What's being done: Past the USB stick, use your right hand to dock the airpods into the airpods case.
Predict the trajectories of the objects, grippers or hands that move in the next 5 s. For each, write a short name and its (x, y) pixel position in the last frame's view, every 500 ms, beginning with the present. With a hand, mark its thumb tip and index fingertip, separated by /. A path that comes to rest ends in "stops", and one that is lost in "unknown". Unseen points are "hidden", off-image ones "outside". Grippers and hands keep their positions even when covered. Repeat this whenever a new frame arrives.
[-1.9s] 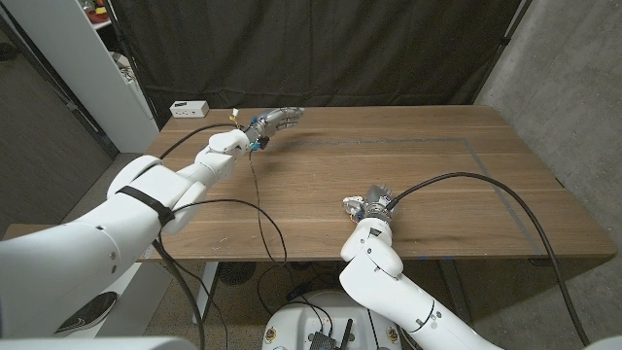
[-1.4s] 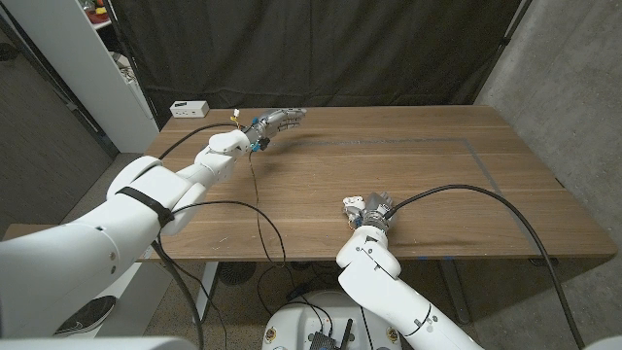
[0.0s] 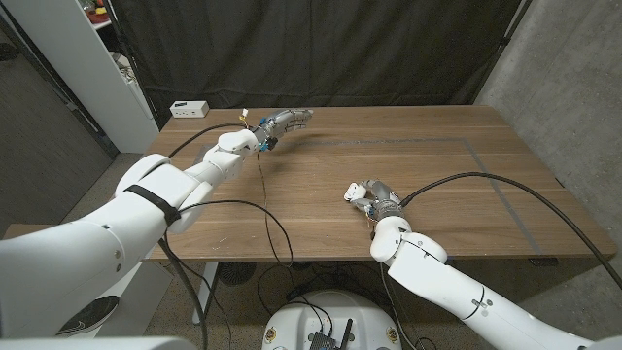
left robot hand: (305, 116)/(313, 111) (302, 114)/(311, 109) (298, 113)/(307, 108) (294, 115)/(303, 110) stops

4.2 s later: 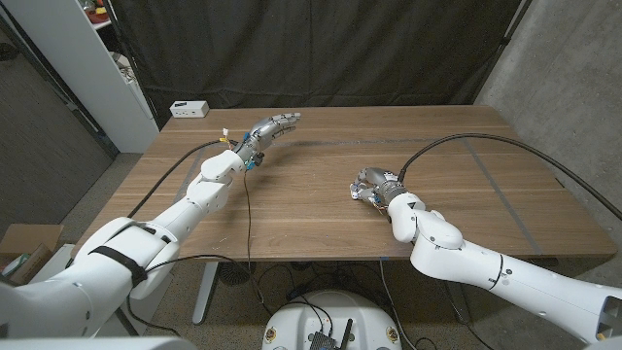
left robot hand: (292, 120)/(300, 115) (294, 119)/(302, 114) (294, 119)/(303, 114) (295, 119)/(304, 114) (296, 119)/(305, 114) (296, 120)/(305, 115) (297, 119)/(305, 115) (297, 118)/(305, 114) (300, 116)/(308, 112) (302, 115)/(310, 111) (304, 114)/(312, 109)

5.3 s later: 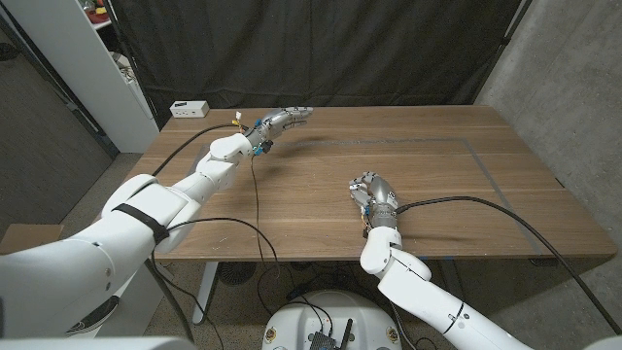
right robot hand: (354, 190)/(351, 183) (354, 190)/(351, 184) (355, 191)/(352, 185) (355, 192)/(354, 186) (355, 194)/(356, 186) (355, 195)/(357, 186) (355, 195)/(357, 187) (355, 196)/(358, 187) (357, 197)/(361, 188) (359, 198)/(365, 189) (361, 201)/(368, 192)

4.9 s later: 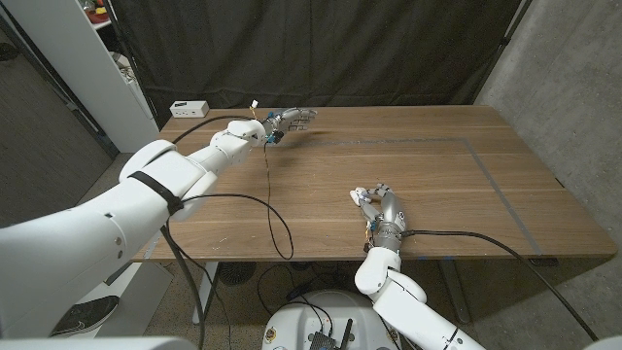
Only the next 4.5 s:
right robot hand: (361, 200)/(367, 192) (363, 203)/(370, 194) (363, 204)/(371, 193) (361, 204)/(367, 190) (359, 205)/(367, 190) (359, 205)/(367, 191) (361, 202)/(367, 188) (362, 196)/(368, 182) (365, 178)/(375, 160) (366, 166)/(379, 147)

